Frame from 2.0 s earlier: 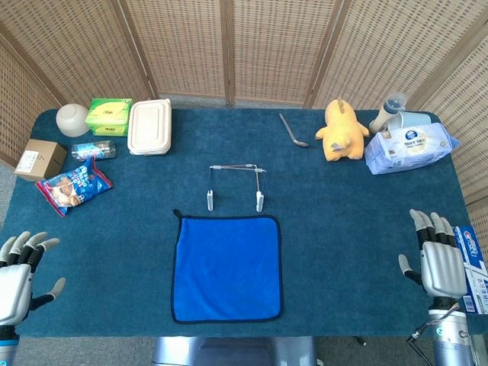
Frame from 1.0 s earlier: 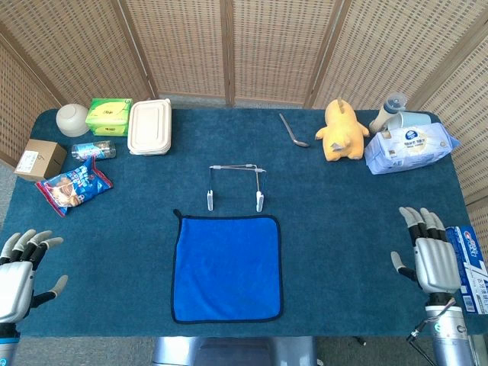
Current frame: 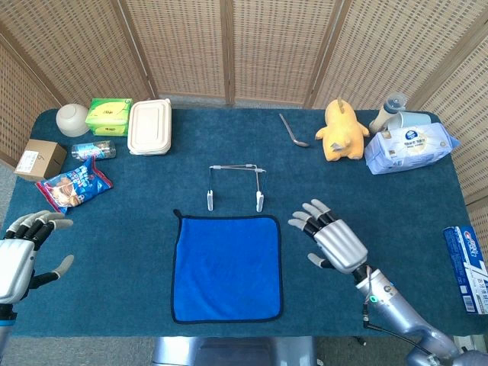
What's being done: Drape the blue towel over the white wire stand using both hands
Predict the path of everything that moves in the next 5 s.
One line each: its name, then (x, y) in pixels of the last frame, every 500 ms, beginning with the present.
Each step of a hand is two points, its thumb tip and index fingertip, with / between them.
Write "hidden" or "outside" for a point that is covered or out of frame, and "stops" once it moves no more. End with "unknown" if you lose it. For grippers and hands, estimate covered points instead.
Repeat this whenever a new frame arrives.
left robot hand: (72, 256)/(72, 223) (75, 257)/(76, 224) (74, 259)/(75, 225) (73, 261)/(74, 227) (74, 261)/(75, 228) (74, 261)/(75, 228) (75, 261)/(75, 229) (74, 262)/(74, 229) (71, 263)/(71, 230) (75, 263)/(76, 230) (79, 262)/(79, 230)
right robot hand: (310, 255)/(290, 222) (291, 263)/(266, 235) (281, 265)/(254, 240) (278, 267)/(249, 245) (279, 268)/(251, 246) (275, 265)/(246, 244) (276, 265)/(247, 243) (270, 265)/(239, 243) (260, 263)/(230, 242) (271, 259)/(241, 237) (281, 262)/(252, 239)

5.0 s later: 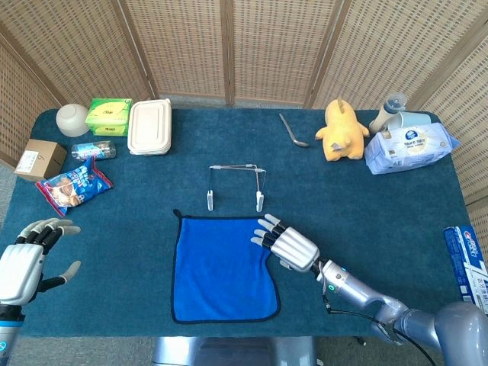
left robot hand: (79, 262)/(79, 230) (73, 264)/(74, 231) (70, 265)/(70, 233) (69, 265)/(69, 233) (70, 266)/(70, 234) (74, 268)/(76, 237) (92, 271)/(99, 246) (129, 264)/(144, 241) (152, 267)/(175, 246) (163, 270)/(188, 251) (168, 269)/(193, 251)
right robot hand: (281, 262)/(252, 239) (272, 264)/(242, 243) (262, 264)/(231, 243) (254, 261)/(227, 244) (253, 259)/(235, 249) (255, 259)/(244, 255) (257, 259)/(246, 255) (258, 258)/(246, 255) (259, 256)/(247, 252) stops

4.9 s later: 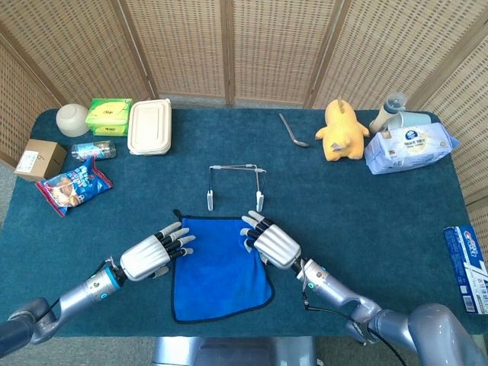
blue towel: (220, 268) (221, 267) (223, 266) (225, 265) (226, 263) (227, 262) (227, 262) (227, 261) (226, 246) (222, 212) (222, 185)
left robot hand: (167, 269)/(192, 252) (172, 268)/(196, 251) (178, 266)/(201, 248) (185, 264)/(208, 246) (191, 261)/(211, 246) (194, 259)/(211, 246) (193, 258)/(201, 255) (189, 255)/(196, 252) (181, 239)/(189, 234) (171, 201)/(181, 194) (169, 171)/(180, 165)
right robot hand: (261, 255)/(249, 252) (262, 254)/(251, 251) (264, 253)/(252, 250) (265, 252)/(254, 249) (267, 250)/(256, 247) (268, 249)/(257, 246) (268, 250)/(256, 246) (266, 248)/(255, 244) (268, 237)/(256, 230) (272, 210)/(260, 201) (273, 185)/(262, 175)

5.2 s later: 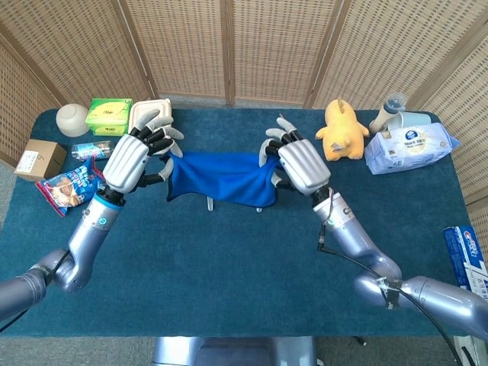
blue towel: (223, 177) (230, 165) (235, 162) (236, 165) (235, 167) (234, 169) (235, 171) (236, 172) (240, 179) stops
left robot hand: (171, 162)/(181, 156) (179, 154)/(188, 148) (187, 152)/(196, 147) (189, 154)/(197, 149) (187, 155)/(195, 151) (185, 157)/(193, 152) (185, 159)/(193, 154) (186, 160)/(194, 155) (184, 166)/(194, 138) (176, 167)/(185, 129) (161, 173)/(166, 132)
right robot hand: (273, 175)/(262, 165) (277, 160)/(266, 150) (279, 155)/(269, 145) (279, 157)/(269, 147) (279, 160)/(269, 150) (279, 161)/(268, 152) (280, 162)/(270, 153) (282, 162)/(272, 153) (289, 169)/(274, 148) (294, 175)/(271, 142) (310, 179)/(284, 142)

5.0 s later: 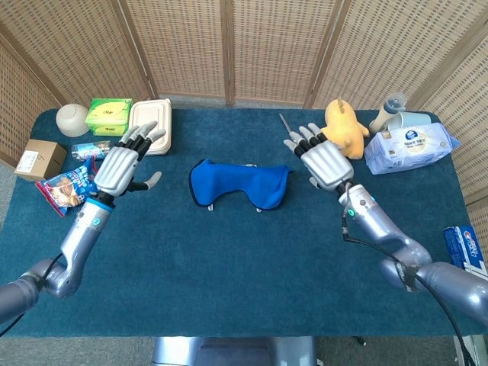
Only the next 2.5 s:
left robot hand: (159, 174)/(165, 132) (120, 195)/(120, 154) (69, 236)/(65, 198) (51, 273)/(50, 235) (57, 282)/(58, 247) (61, 281)/(62, 248)
right robot hand: (311, 179)/(285, 142) (330, 181)/(312, 145) (350, 197)/(341, 160) (378, 221)/(373, 186) (404, 240)/(403, 205) (421, 253)/(424, 219)

